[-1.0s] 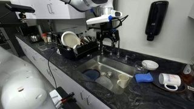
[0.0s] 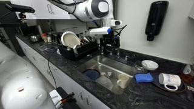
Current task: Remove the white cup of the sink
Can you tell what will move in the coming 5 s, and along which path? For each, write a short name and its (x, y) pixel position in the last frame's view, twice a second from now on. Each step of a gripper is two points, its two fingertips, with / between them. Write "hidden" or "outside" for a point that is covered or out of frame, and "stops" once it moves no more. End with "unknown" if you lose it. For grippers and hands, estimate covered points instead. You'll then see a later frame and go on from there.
off-white mug: (123, 81) (123, 81) (123, 81) (123, 81) (123, 81) (123, 81) (123, 81) (123, 81) (123, 79) (125, 73) (125, 71)
gripper: (116, 53)/(106, 51) (116, 64)/(109, 60) (119, 72)/(113, 67) (122, 78)/(115, 73) (120, 81)/(114, 76) (122, 83)/(115, 77) (120, 83)/(116, 80) (119, 82)/(118, 82) (120, 82)/(119, 81) (123, 76)/(121, 75) (121, 73)/(119, 73)

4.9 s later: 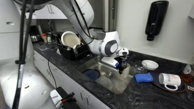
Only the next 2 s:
off-white mug: (125, 71) (128, 73) (134, 86) (141, 92) (143, 94)
gripper: (121, 73)/(119, 73) (122, 75)/(121, 74) (127, 87)/(125, 85) (132, 93)/(131, 91) (137, 95)/(134, 89)

